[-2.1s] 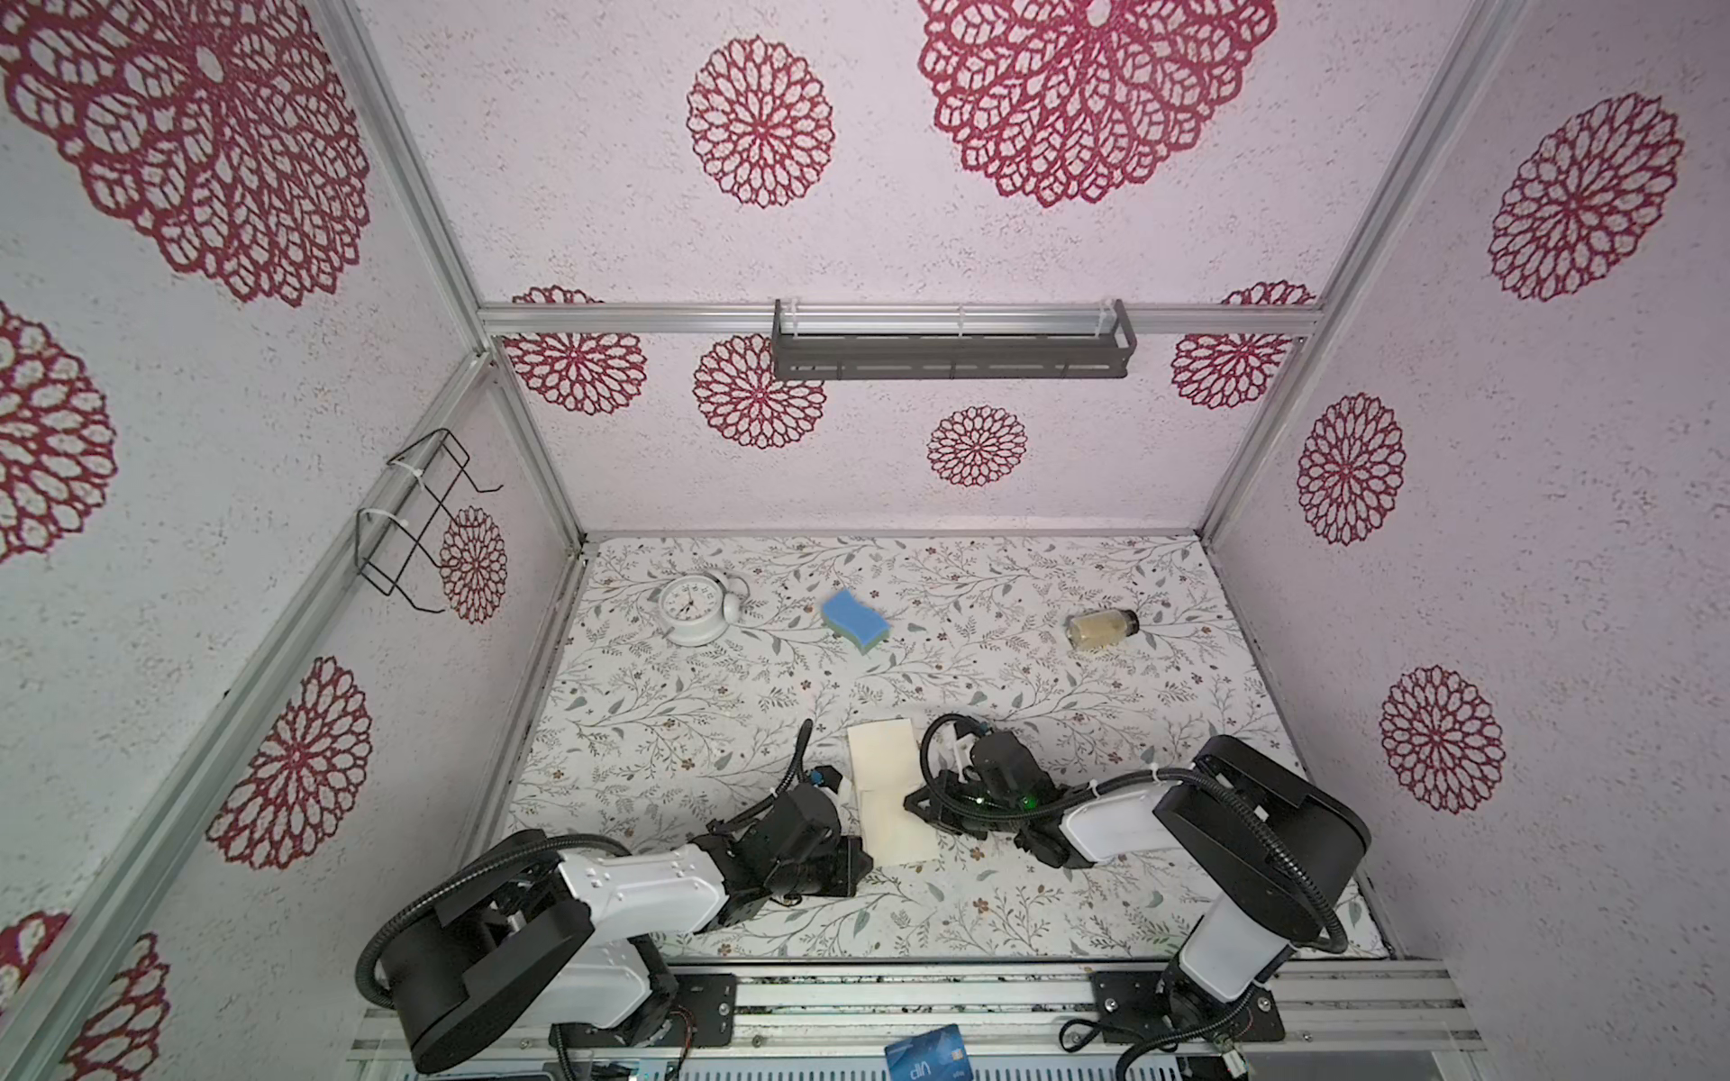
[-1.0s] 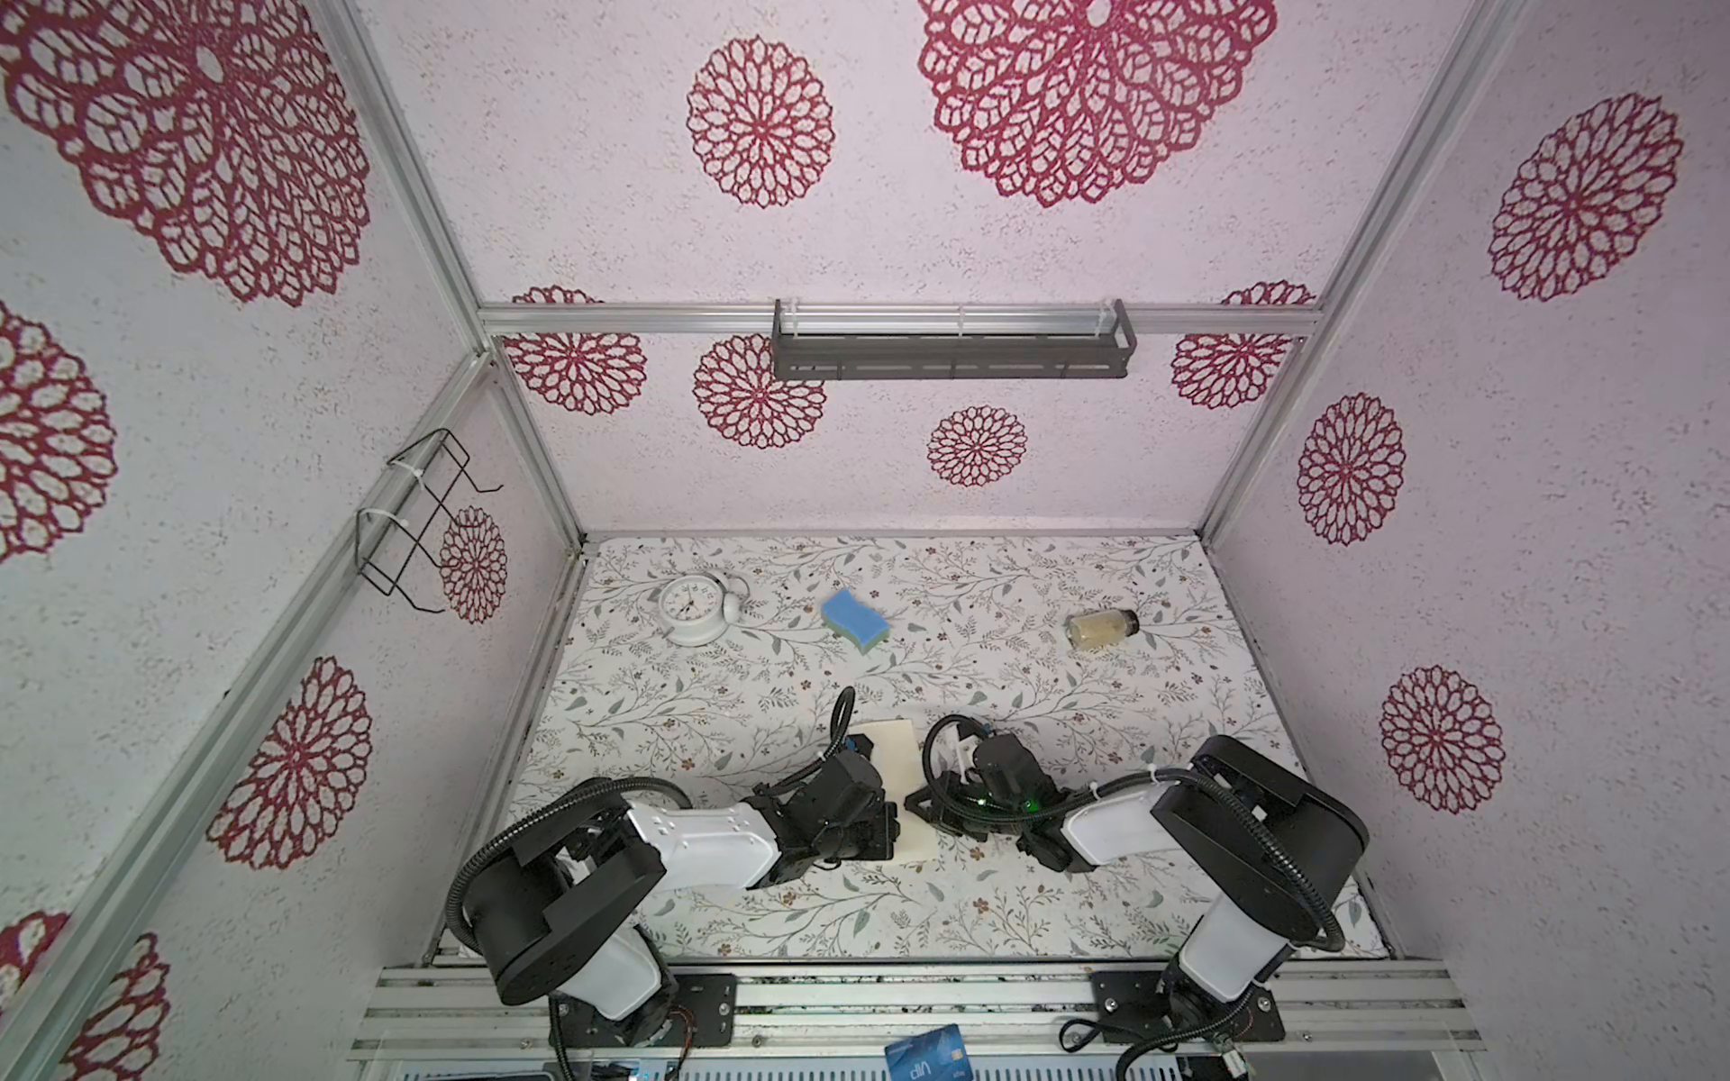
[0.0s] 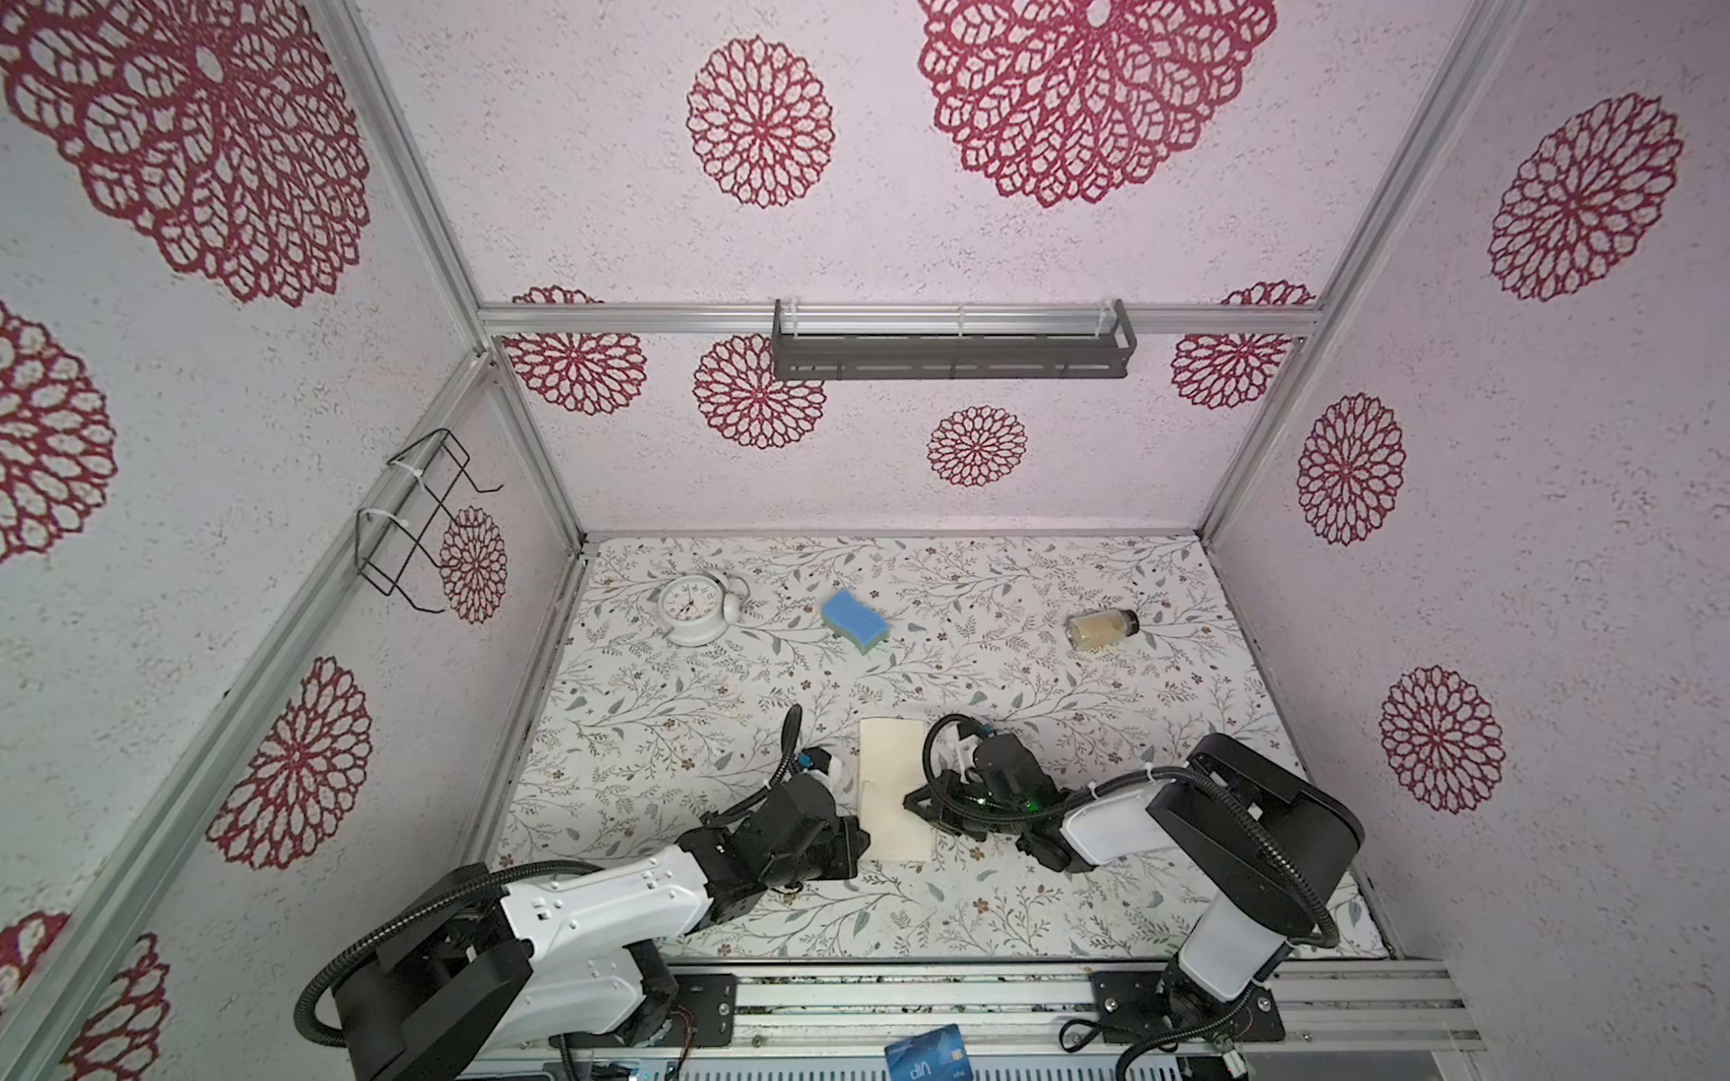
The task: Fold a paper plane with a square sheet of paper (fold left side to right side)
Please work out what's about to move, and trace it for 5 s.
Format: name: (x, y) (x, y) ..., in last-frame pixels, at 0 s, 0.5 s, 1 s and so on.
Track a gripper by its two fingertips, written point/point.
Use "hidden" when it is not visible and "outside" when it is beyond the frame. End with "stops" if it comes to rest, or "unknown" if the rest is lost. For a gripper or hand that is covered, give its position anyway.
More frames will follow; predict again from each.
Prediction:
left gripper: (868, 835)/(865, 849) (879, 831)/(876, 844) (890, 828)/(887, 839) (903, 805)/(900, 818) (862, 746)/(860, 759) (849, 749)/(847, 762) (865, 749)/(863, 762) (894, 735)/(891, 748) (902, 735)/(898, 746) (909, 732)/(899, 747) (916, 730)/(900, 749)
right gripper: (903, 797)/(908, 808) (918, 786)/(922, 796) (932, 775)/(935, 783) (966, 779)/(968, 788) (941, 794)/(943, 804) (896, 781)/(900, 789) (906, 788)/(911, 796) (911, 787)/(916, 795) (924, 784)/(927, 794) (974, 784)/(978, 793) (1025, 784)/(1030, 792)

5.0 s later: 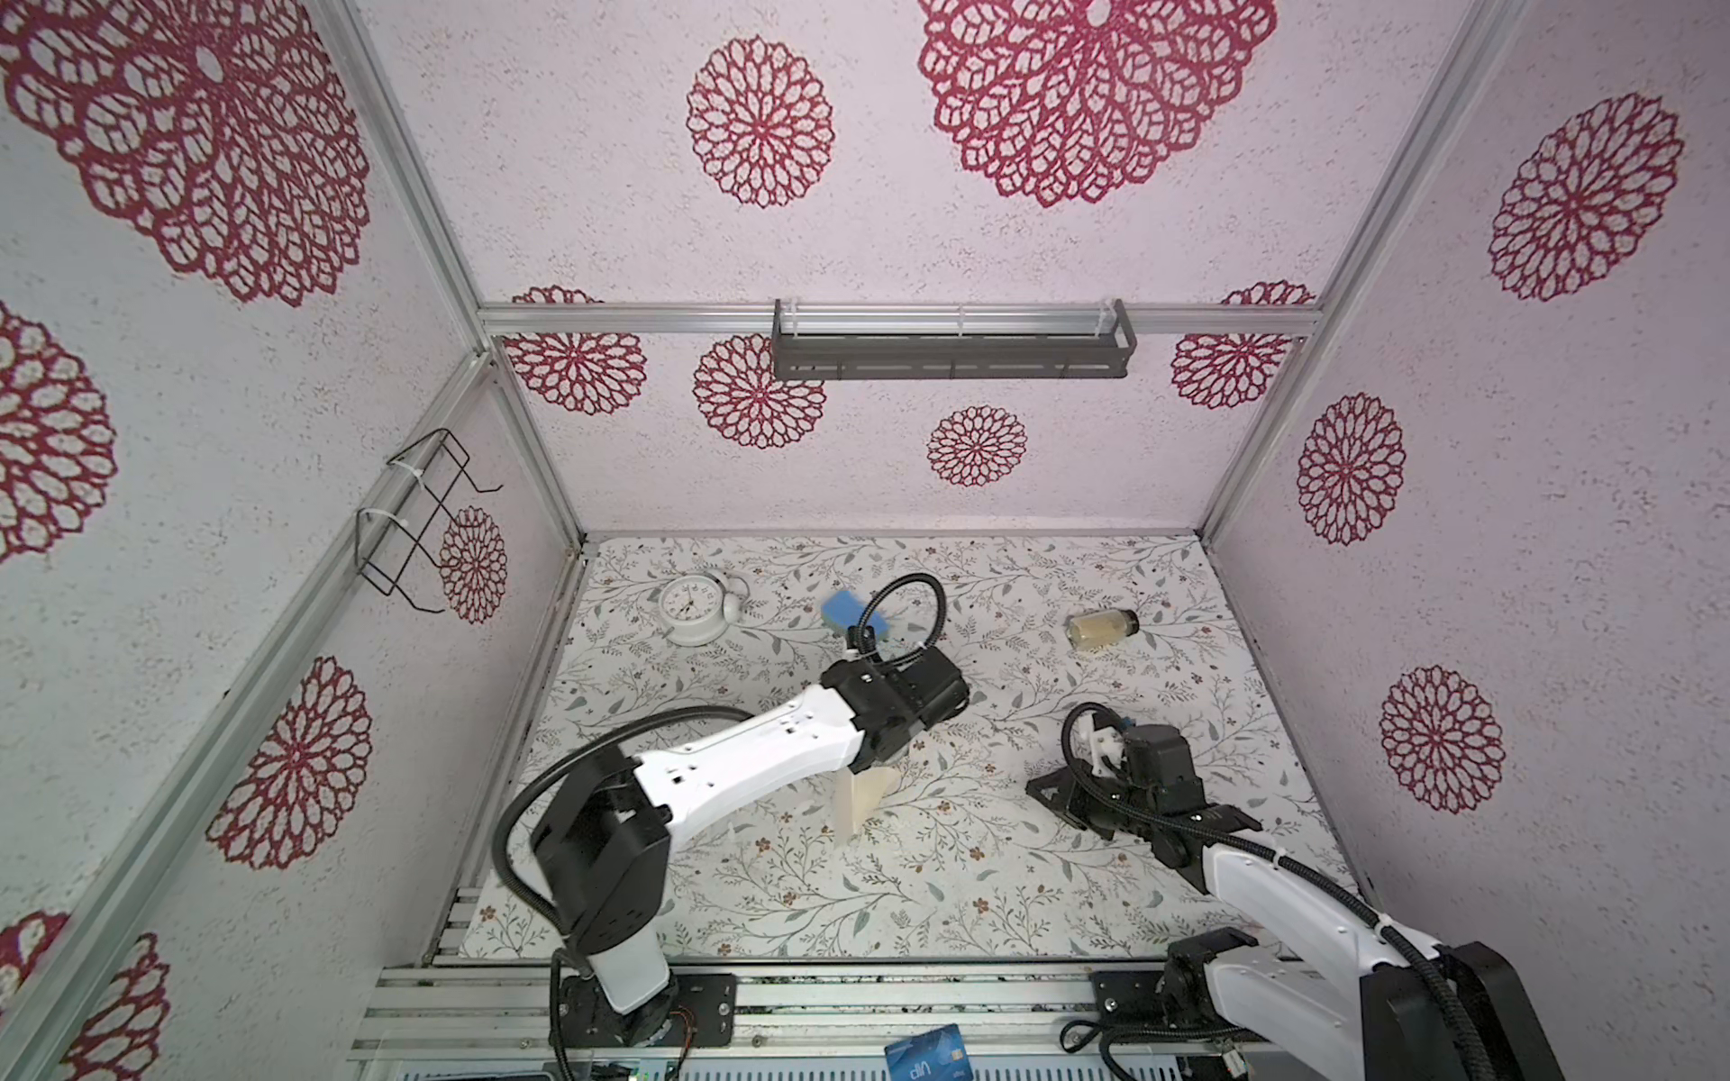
cream folded paper: (870, 778) (881, 786) (892, 794) (900, 800) (898, 800) (904, 808) (917, 810) stops
left gripper: (916, 730)/(900, 749) (922, 746)/(903, 761) (928, 762)/(906, 774) (927, 776)/(904, 785) (900, 778)/(884, 794) (888, 797)/(874, 818) (903, 791)/(886, 811) (884, 753)/(868, 773) (840, 729)/(823, 751) stops
right gripper: (1025, 784)/(1030, 792) (1028, 789)/(1036, 799) (1032, 793)/(1041, 805) (1029, 796)/(1039, 809) (999, 787)/(1006, 799) (964, 777)/(970, 787) (953, 792)/(958, 803) (933, 850)/(942, 866) (908, 892)/(926, 918) (893, 905)/(920, 936) (892, 907)/(919, 939)

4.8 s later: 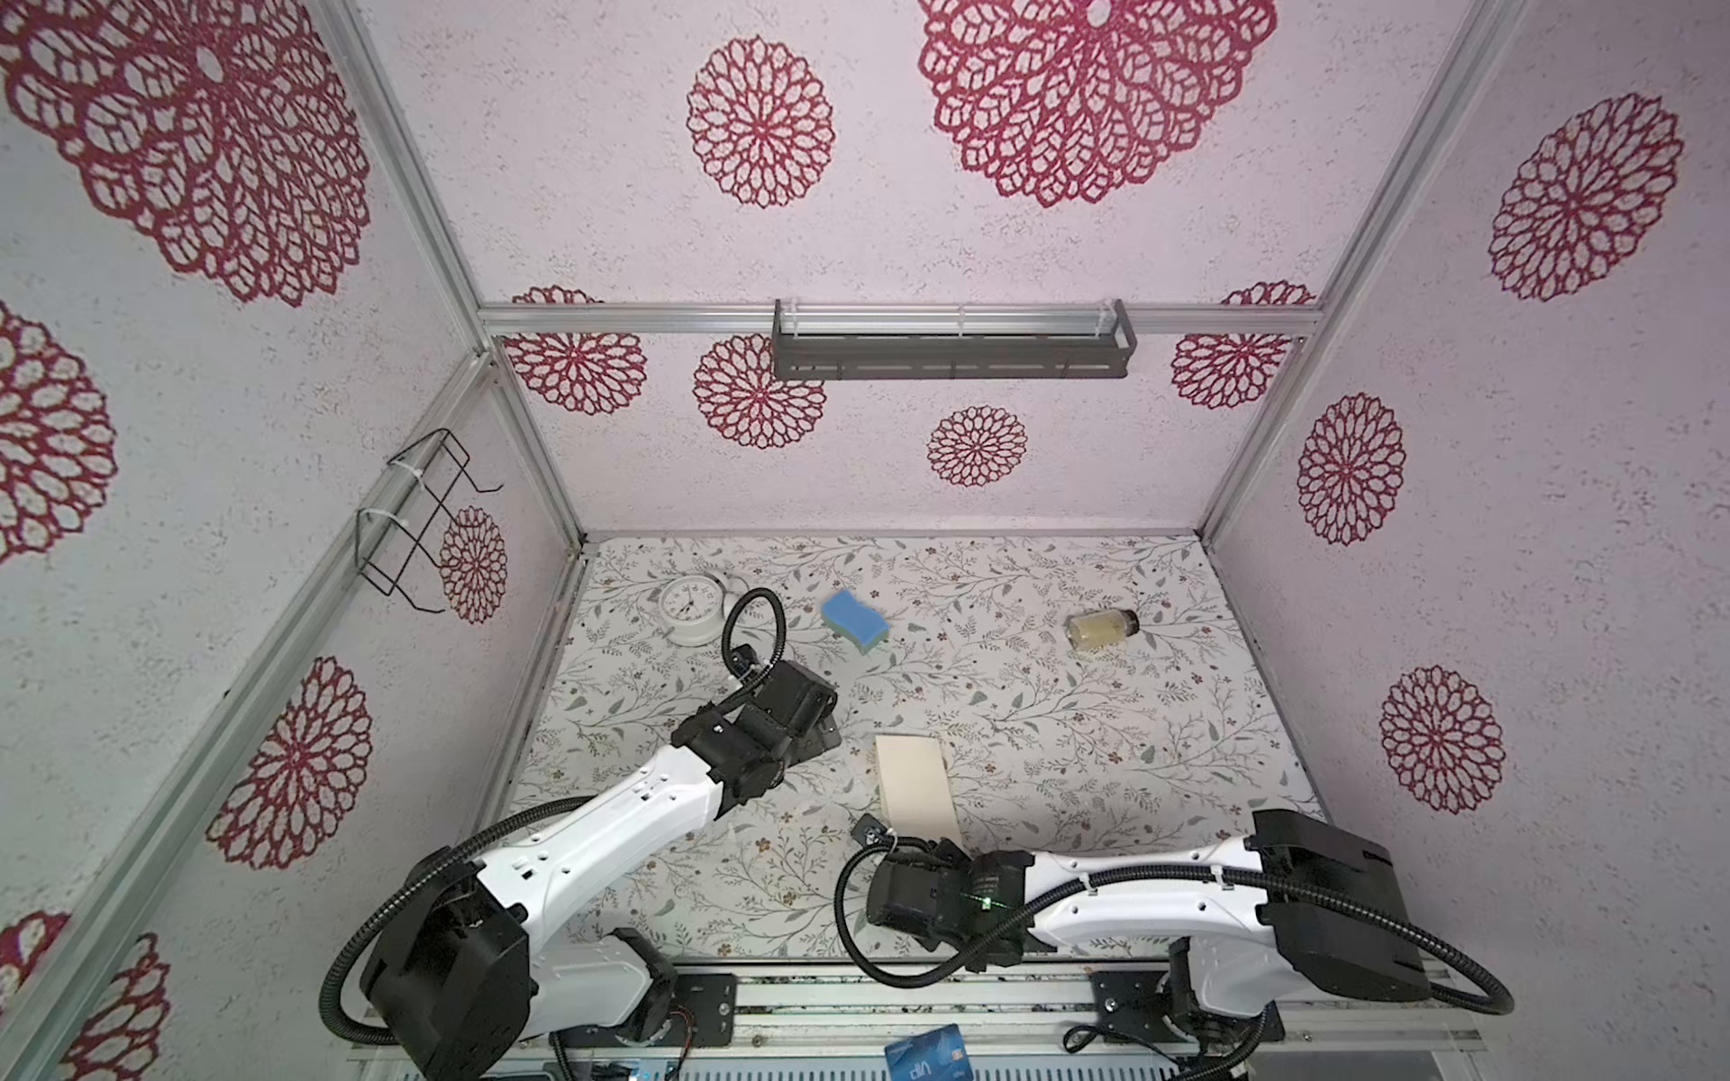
left gripper: (838, 732)/(822, 751) (855, 732)/(841, 749) (895, 739)/(880, 753) (920, 751)/(903, 765) (925, 756)/(909, 769) (930, 754)/(914, 768) (932, 754)/(915, 768) (933, 754)/(916, 768) (934, 754)/(918, 768) (924, 761)/(911, 777) (909, 782)/(901, 801)
right gripper: (889, 905)/(916, 938) (897, 909)/(924, 942) (903, 904)/(929, 937) (914, 884)/(935, 916) (929, 860)/(946, 889) (946, 838)/(960, 862) (950, 826)/(962, 857) stops

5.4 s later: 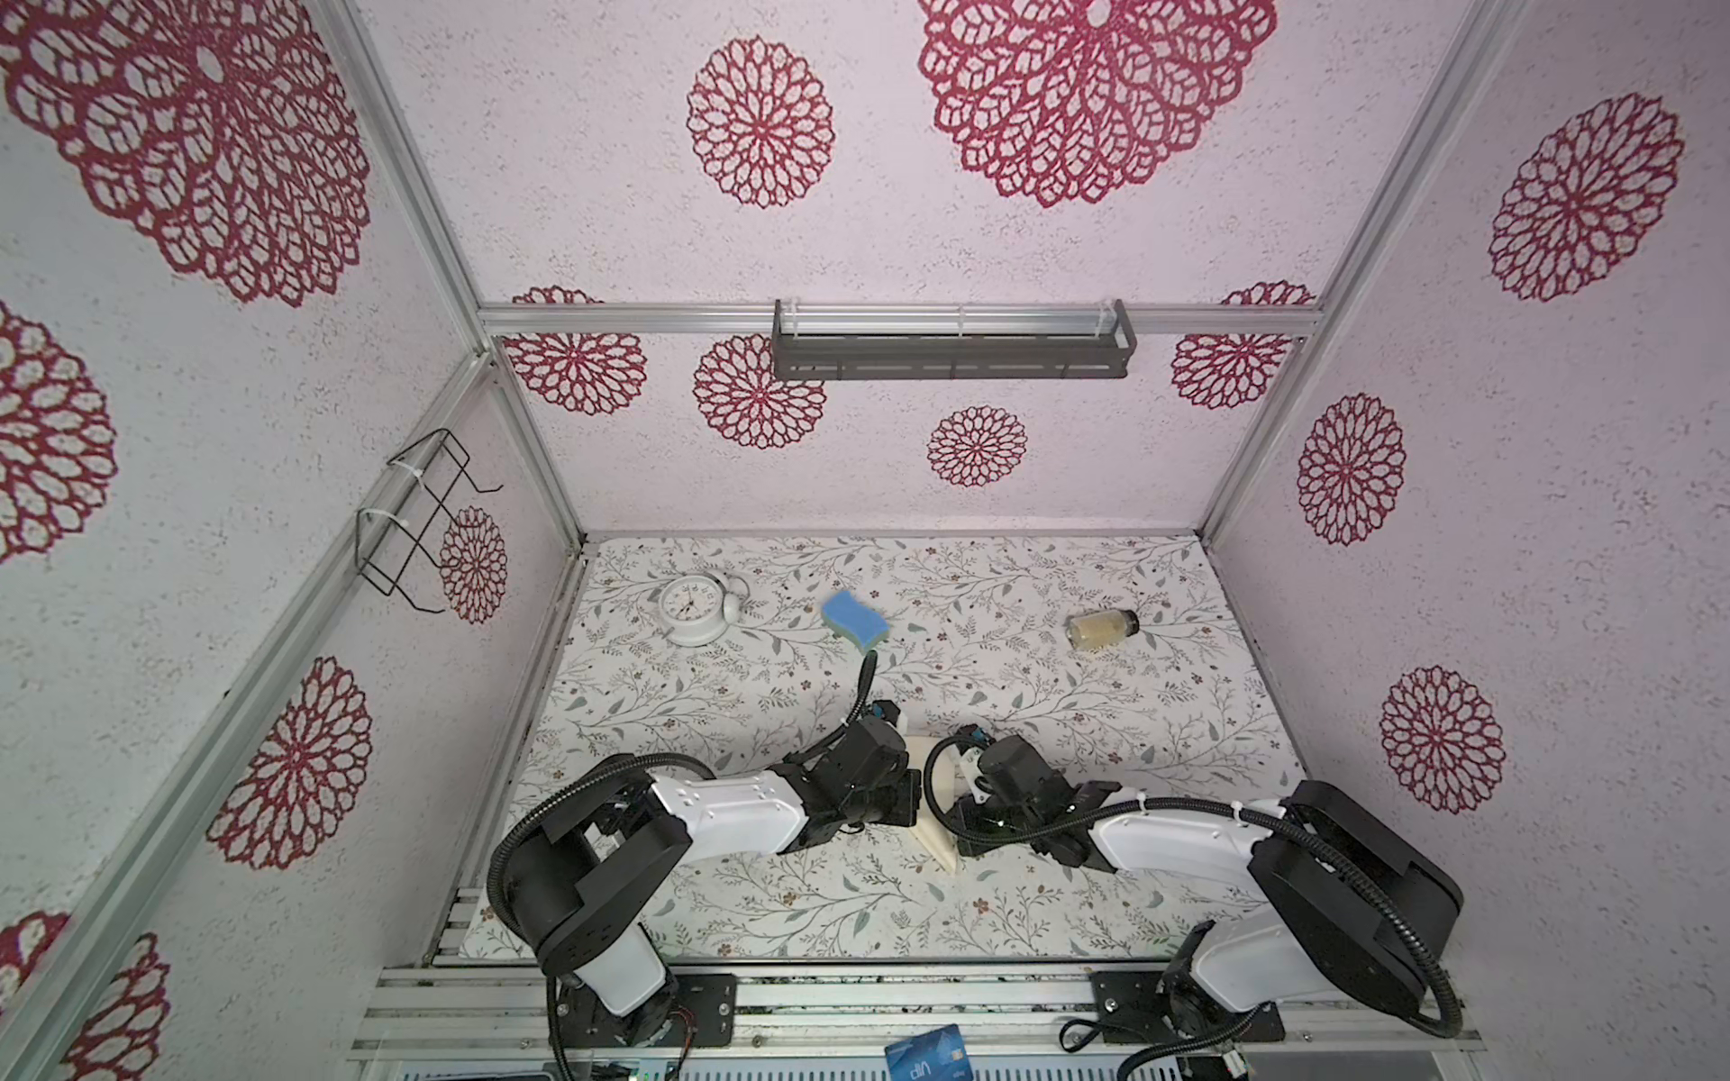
left gripper: (916, 803)/(908, 822) (916, 808)/(908, 827) (920, 808)/(912, 824) (922, 806)/(914, 823) (922, 805)/(914, 822) (919, 811)/(911, 829) (914, 822)/(905, 840) (911, 819)/(903, 838) (905, 802)/(894, 819) (912, 774)/(900, 790) (927, 743)/(917, 759)

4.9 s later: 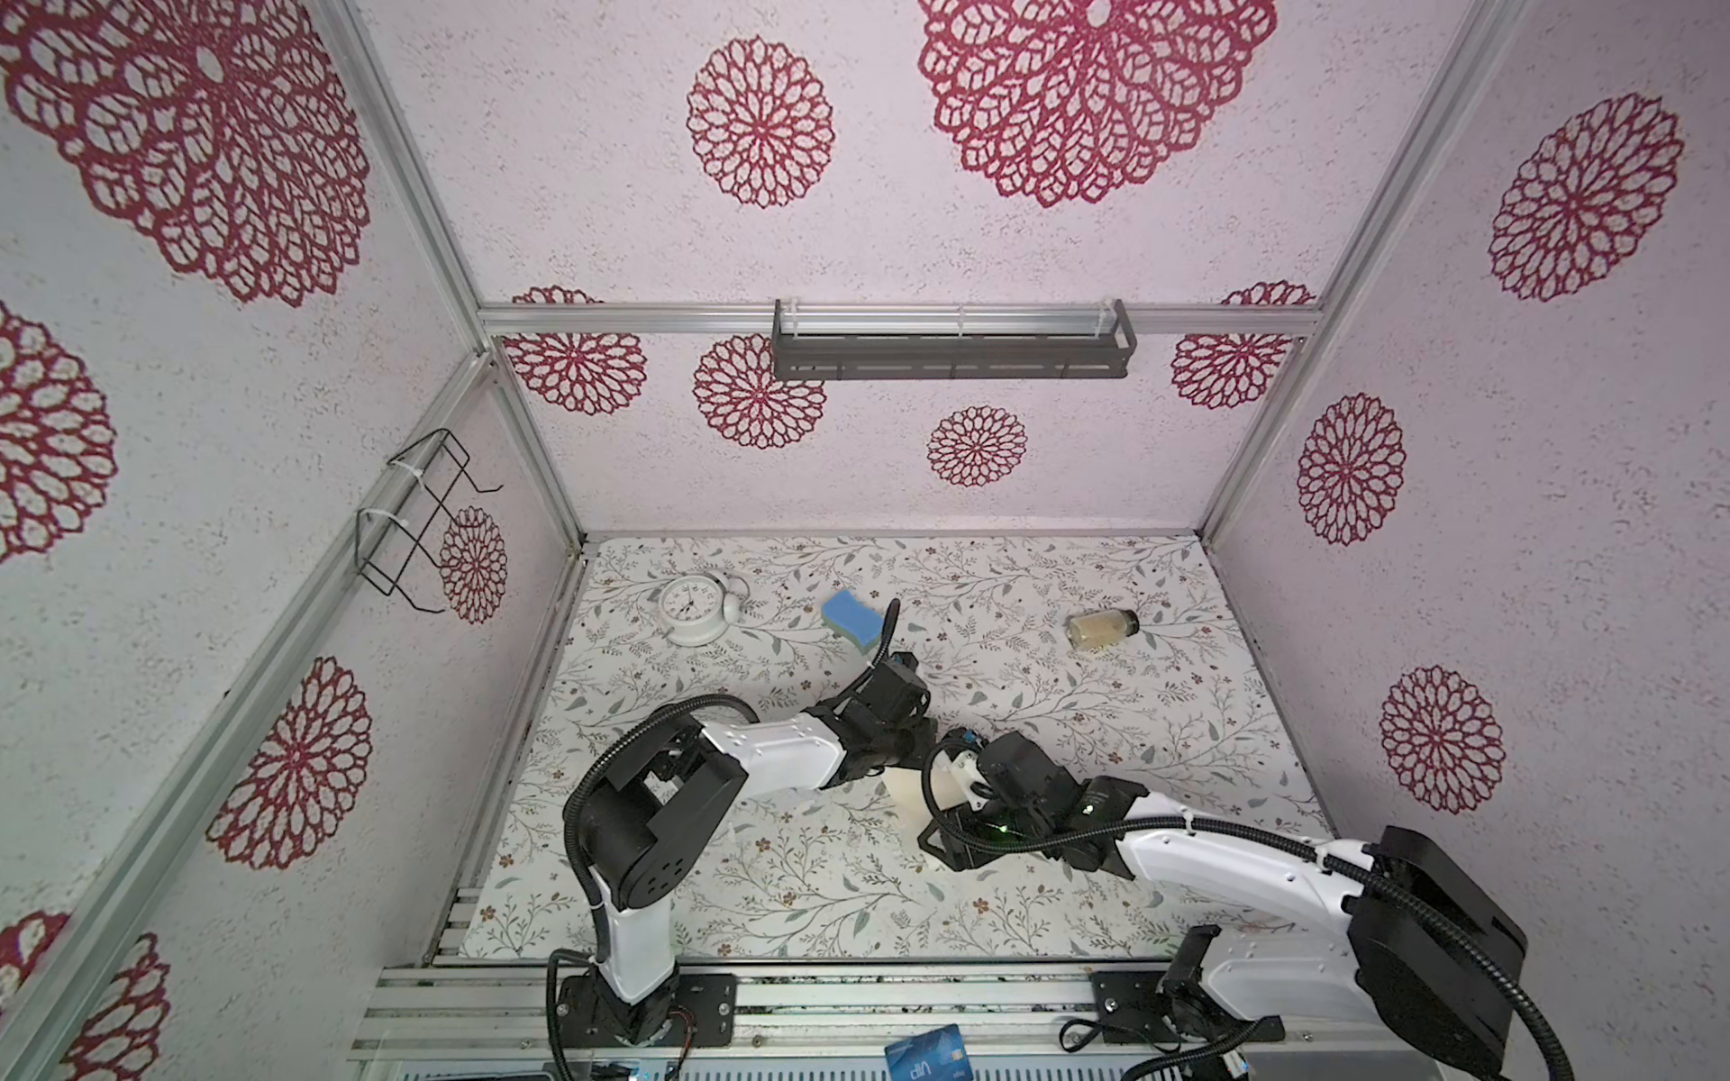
left gripper: (933, 749)/(922, 765) (905, 726)/(897, 744) (878, 722)/(873, 749) (876, 724)/(870, 752) (879, 723)/(873, 753) (885, 722)/(876, 751) (886, 722)/(878, 751) (887, 722)/(878, 751) (888, 720)/(878, 750) (892, 713)/(878, 743) (900, 740)/(889, 762)
right gripper: (919, 838)/(935, 857) (937, 868)/(957, 893) (930, 879)/(955, 910) (920, 872)/(947, 904) (911, 871)/(939, 902) (910, 872)/(939, 904) (927, 868)/(956, 901) (922, 863)/(951, 896) (912, 862)/(941, 894) (903, 873)/(930, 905) (892, 876)/(919, 908)

